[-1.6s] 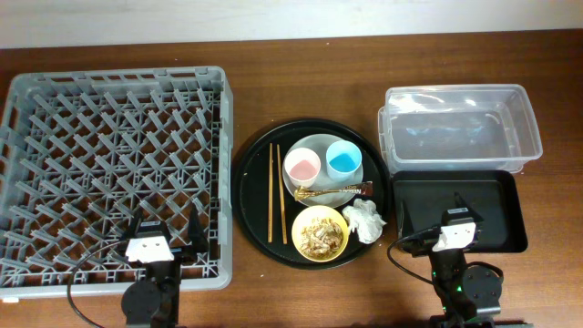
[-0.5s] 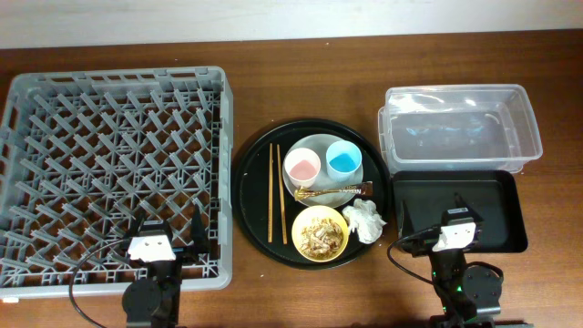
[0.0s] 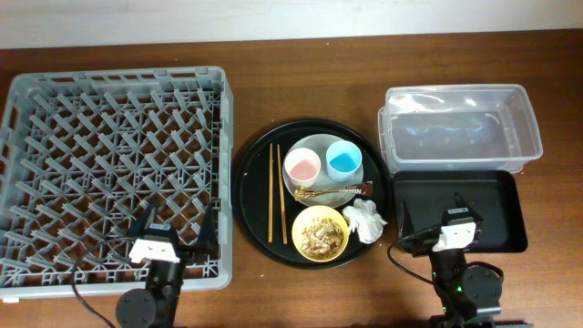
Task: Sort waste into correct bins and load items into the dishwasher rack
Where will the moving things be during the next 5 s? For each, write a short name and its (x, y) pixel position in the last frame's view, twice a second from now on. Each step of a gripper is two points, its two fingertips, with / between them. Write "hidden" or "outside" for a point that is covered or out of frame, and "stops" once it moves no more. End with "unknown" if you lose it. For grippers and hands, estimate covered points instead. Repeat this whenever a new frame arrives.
wooden chopstick: (271, 193) (271, 193) (271, 193) (271, 192) (261, 185) (213, 168) hidden hidden hidden hidden hidden
wooden chopstick: (281, 194) (281, 194) (281, 194) (281, 194) (281, 194) (281, 194) (281, 194) (281, 194) (272, 178) (240, 181) (214, 194)
robot's left gripper: (156, 199)/(206, 203) (244, 160)/(246, 161) (265, 206)/(282, 208) (269, 203)/(277, 203) (271, 182)/(271, 182) (195, 179)/(218, 180) (266, 192)/(267, 192) (278, 204)/(287, 204) (282, 206)/(282, 206) (202, 187)/(202, 187) (195, 177)/(219, 175)

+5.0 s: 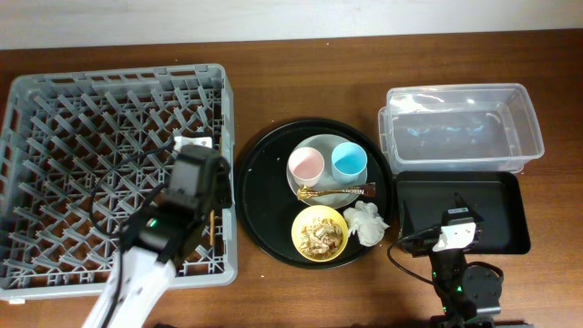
yellow bowl: (320, 233) (320, 233) (320, 233) (320, 233) (320, 233) (320, 233) (320, 234) (340, 225) (424, 184) (457, 192) (457, 191)
food scraps: (321, 238) (321, 238) (321, 238) (321, 238) (321, 238) hidden hidden hidden (429, 191) (469, 209) (462, 218)
robot's left gripper: (195, 177)/(219, 175) (221, 189)/(230, 188) (220, 199)/(225, 199) (174, 167)/(228, 163) stops
robot's right gripper: (404, 201)/(452, 194) (404, 201)/(452, 194) (404, 201)/(452, 194) (409, 197)/(462, 184) (340, 223)/(380, 212) (287, 241)/(300, 236) (285, 248)/(291, 245) (294, 244)/(294, 244) (405, 169)/(405, 169) (464, 180)/(464, 181) (477, 179)/(477, 179)

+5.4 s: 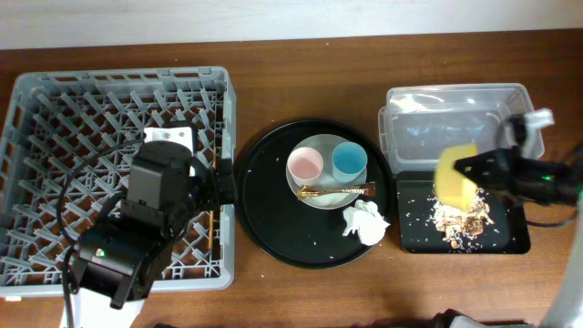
yellow bowl: (456, 177) (392, 197) (327, 217) (289, 230) (289, 230) (289, 230) (289, 230) (289, 230) (287, 228) stops
crumpled white napkin: (366, 222) (366, 222) (366, 222) (392, 194) (441, 141) (447, 141) stops
brown and gold coffee sachet: (336, 191) (336, 191) (336, 191) (336, 191) (336, 191) (336, 191) (339, 191) (344, 191) (391, 174) (438, 157) (462, 164)
blue cup: (349, 162) (349, 162) (350, 162) (350, 162) (350, 162) (350, 162) (350, 162) (350, 162) (358, 165) (367, 167) (367, 168)
pale grey plate: (327, 171) (327, 171) (327, 171) (327, 171) (327, 171) (327, 171) (327, 171) (327, 171) (333, 174) (339, 177) (339, 178)
robot's right gripper: (456, 164)/(456, 165) (281, 235)/(283, 234) (344, 210)/(383, 206) (363, 214)/(364, 214) (431, 113)/(475, 129) (302, 197)/(325, 210) (331, 191)/(337, 199) (350, 194)/(367, 213) (363, 195)/(369, 205) (442, 146)/(442, 146) (440, 115)/(481, 132)

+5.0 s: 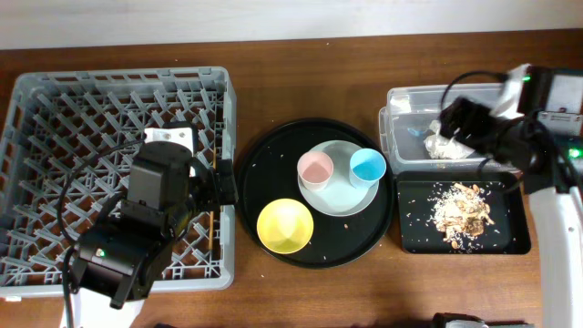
blue cup: (367, 168) (356, 156) (343, 143) (329, 135) (313, 134) (296, 136) (250, 138) (166, 122) (202, 109) (204, 115) (204, 115)
robot's left gripper: (175, 168)/(229, 163) (175, 168)/(229, 163) (175, 168)/(229, 163) (175, 168)/(229, 163) (260, 134)/(266, 185) (279, 135)/(278, 182) (281, 140)/(282, 170) (151, 143)/(175, 131) (183, 111)/(214, 105) (143, 120)/(198, 111) (139, 123)/(195, 113)
robot's right gripper: (440, 115)/(481, 132) (343, 176)/(357, 170) (354, 172)/(354, 172) (322, 133)/(322, 132) (336, 107)/(336, 107) (316, 146)/(316, 146) (311, 160)/(306, 139) (353, 130)/(383, 110) (353, 130)/(383, 110) (353, 130)/(383, 110) (295, 175)/(308, 168)

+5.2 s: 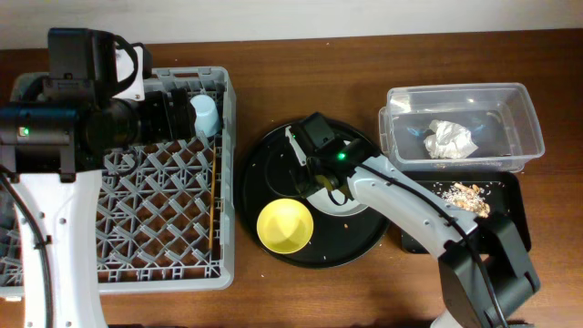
yellow bowl: (285, 226) (285, 226) (285, 226) (285, 226) (285, 226) (285, 226) (285, 226) (285, 226) (264, 214) (229, 193) (194, 173)
pink cup: hidden (301, 148) (297, 139) (291, 126) (277, 123) (264, 120) (208, 138) (199, 157) (201, 162) (202, 160) (202, 157)
robot's left gripper: (139, 123)/(195, 113) (139, 123)/(195, 113) (281, 121)/(293, 150) (274, 127)/(283, 142) (270, 127)/(277, 141) (269, 129)/(276, 143) (166, 141)/(193, 137) (177, 156)/(201, 151) (132, 133)/(182, 119) (91, 206)/(148, 179) (91, 210)/(148, 183)
robot's right gripper: (297, 176)/(307, 170) (329, 140)/(329, 140) (316, 141)/(316, 141) (336, 132)/(331, 115) (310, 119)/(309, 116) (296, 155)/(295, 152) (357, 152)/(368, 149) (361, 155)/(373, 152) (325, 180)/(349, 169) (254, 253)/(264, 242) (226, 188)/(226, 188)

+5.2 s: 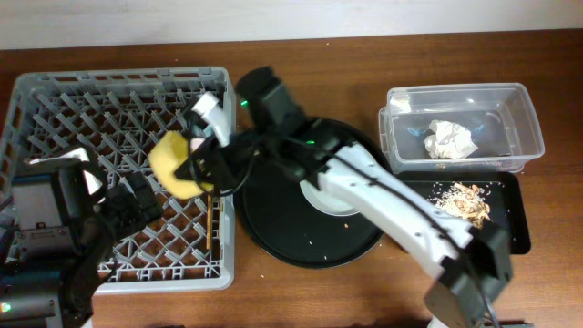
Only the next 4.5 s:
yellow bowl: (179, 165) (150, 239) (183, 208) (178, 209) stops
pale grey plate: (340, 178) (340, 178) (340, 178) (340, 178) (340, 178) (340, 178) (337, 175) (220, 97) (169, 104) (165, 108)
robot's left gripper: (91, 210)/(148, 184) (88, 211)/(145, 184) (88, 211)/(145, 184) (88, 211)/(145, 184) (133, 164)/(174, 151) (364, 186)/(384, 197) (364, 191)/(374, 199) (320, 117)/(320, 117) (169, 100)/(169, 100) (161, 101)/(161, 101)
robot's right gripper: (180, 173)/(180, 173) (137, 234)/(137, 234) (198, 164)/(203, 164) (302, 154)/(341, 150) (436, 99)/(487, 105) stops

